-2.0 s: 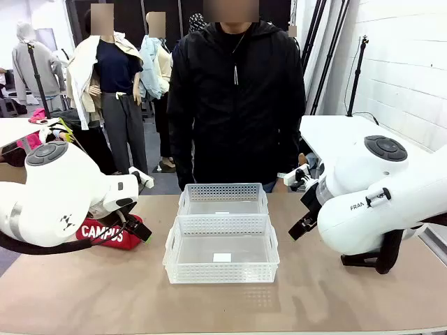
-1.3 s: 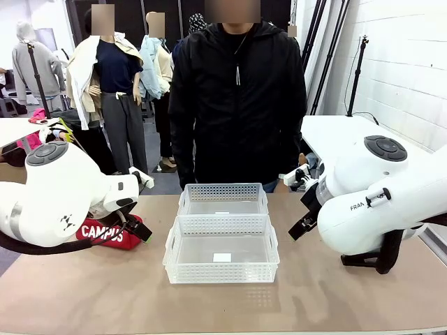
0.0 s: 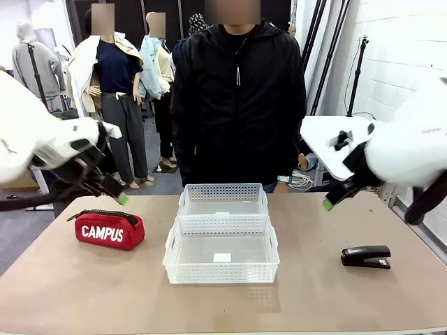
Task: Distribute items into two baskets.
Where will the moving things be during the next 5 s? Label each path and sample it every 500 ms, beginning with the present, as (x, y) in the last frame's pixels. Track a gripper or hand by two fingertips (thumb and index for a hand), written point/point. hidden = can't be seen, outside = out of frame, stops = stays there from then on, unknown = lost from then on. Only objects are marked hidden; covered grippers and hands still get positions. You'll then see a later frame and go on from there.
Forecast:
hand on the left: outside outside outside outside (202, 150)/(197, 156) (159, 166)/(129, 168) (158, 179)/(129, 186) (154, 181)/(127, 189) (150, 183)/(122, 191) (152, 182)/(124, 189) (155, 181)/(127, 188)
robot's left gripper: (123, 202)/(101, 193) (60, 185)/(44, 182) (4, 182)/outside (12, 183)/(6, 188) (19, 172)/(13, 175) (21, 173)/(14, 176) (20, 173)/(13, 176) (20, 173)/(13, 176) (21, 167)/(13, 170) (47, 157)/(37, 157) (78, 166)/(70, 159)
robot's right gripper: (350, 195)/(328, 206) (397, 176)/(376, 181) (434, 172)/(414, 172) (433, 170)/(419, 170) (429, 167)/(415, 168) stops

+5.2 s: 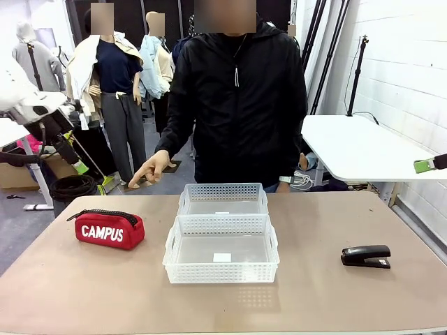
hand on the left: (156, 180)/(129, 187) (160, 179)/(132, 186) (162, 178)/(134, 186) (163, 178)/(136, 186) (164, 179)/(137, 186) (165, 179)/(138, 186) (165, 179)/(139, 186) (168, 178)/(148, 185) (195, 187)/(186, 195) outside outside
robot's left gripper: (84, 171)/(79, 161) (80, 185)/(86, 174) (93, 192)/(104, 179) (94, 192)/(105, 180) (95, 192)/(106, 179) (95, 202)/(109, 189) (95, 215)/(112, 204) (99, 230)/(117, 219) (101, 231)/(118, 220) (105, 231)/(117, 223) (109, 229)/(113, 227)

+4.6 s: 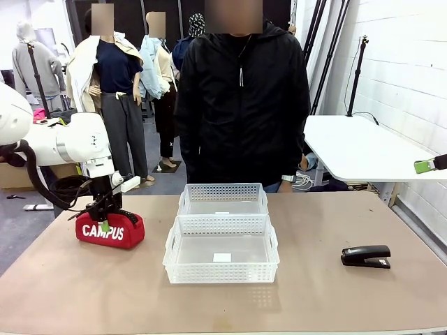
red CAMPUS pencil case: (110, 229) (109, 221) (108, 214) (93, 193) (79, 177) (71, 176) stops
hand on the left: outside outside outside outside outside outside (224, 175)/(226, 179) (244, 125)/(244, 129) (238, 147)/(230, 158) (236, 156)/(225, 168) (236, 156)/(224, 169)
robot's left gripper: (106, 231)/(116, 224) (109, 229)/(112, 227) (108, 220)/(109, 219) (95, 189)/(96, 188) (74, 177)/(74, 176) stops

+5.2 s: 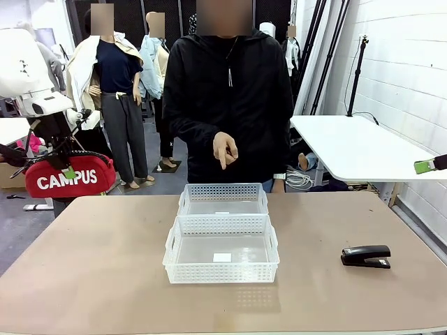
red CAMPUS pencil case: (71, 176) (78, 178) (88, 185) (99, 194) (113, 200) (135, 202) (151, 203) (152, 209) (153, 216) (147, 222) (147, 223)
hand on the left: (235, 156)/(223, 169) (238, 159)/(225, 171) (240, 158)/(226, 171) (240, 158)/(227, 170) (240, 158)/(228, 171) (240, 158)/(228, 171) (241, 156)/(228, 165) (243, 150)/(228, 149) (245, 144)/(228, 134) (244, 141)/(227, 125) (241, 142)/(225, 128)
robot's left gripper: (72, 178)/(73, 177) (78, 180)/(79, 179) (88, 188)/(89, 187) (99, 197)/(100, 195) (112, 204)/(113, 203) (134, 204)/(135, 203) (160, 203)/(161, 202) (176, 211)/(177, 210) (177, 213)/(178, 212) (147, 224)/(148, 223) (146, 225)/(148, 223)

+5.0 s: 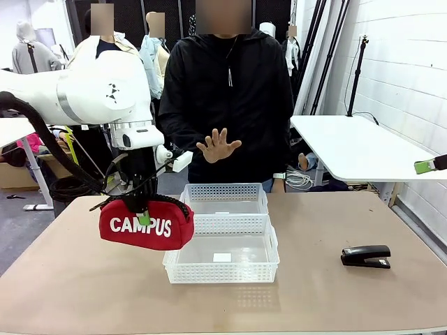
red CAMPUS pencil case: (147, 223) (147, 223) (147, 223) (147, 223) (147, 223) (147, 221) (150, 215) (152, 208) (158, 200) (176, 188) (195, 175)
hand on the left: (241, 142)/(225, 128) (240, 144)/(224, 131) (240, 134)/(225, 120) (238, 124)/(228, 112) (232, 128)/(234, 125) (232, 150)/(221, 164) (231, 150)/(221, 164) (230, 151)/(220, 165) (230, 151)/(220, 165) (234, 150)/(223, 165) (237, 150)/(227, 165)
hand on the right: (271, 198)/(275, 206) (272, 199)/(275, 207) (274, 200)/(278, 208) (277, 200)/(280, 209) (276, 199)/(280, 208) (276, 198)/(279, 207) (275, 198)/(279, 206) (275, 197)/(278, 206) (275, 197)/(279, 205) (278, 198)/(281, 207) (281, 200)/(284, 208)
robot's left gripper: (146, 225)/(148, 223) (146, 225)/(148, 224) (146, 225)/(148, 224) (146, 225)/(148, 224) (146, 225)/(148, 224) (146, 225)/(148, 224) (146, 225)/(148, 224) (147, 220)/(148, 219) (157, 201)/(158, 200) (175, 183)/(176, 182) (196, 178)/(196, 177)

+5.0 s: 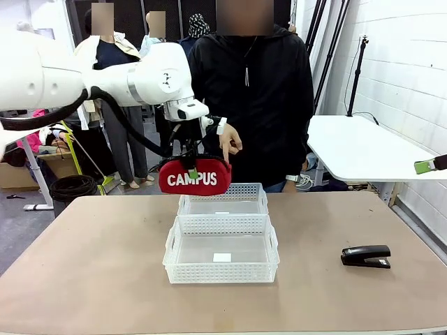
red CAMPUS pencil case: (195, 175) (211, 179) (219, 187) (219, 193) (221, 201) (222, 204) stops
hand on the left: (237, 150)/(227, 165) (237, 149)/(226, 165) (235, 149)/(224, 165) (235, 149)/(223, 165) (235, 150)/(224, 165) (236, 151)/(225, 166) (226, 161)/(218, 173) (217, 172)/(211, 180) (211, 178)/(207, 184) outside outside
robot's left gripper: (196, 178)/(196, 177) (211, 180)/(211, 179) (219, 188)/(219, 187) (220, 194)/(220, 193) (221, 203)/(221, 202) (223, 208)/(223, 207) (222, 209)/(223, 205) (222, 208)/(223, 198) (222, 202)/(224, 190) stops

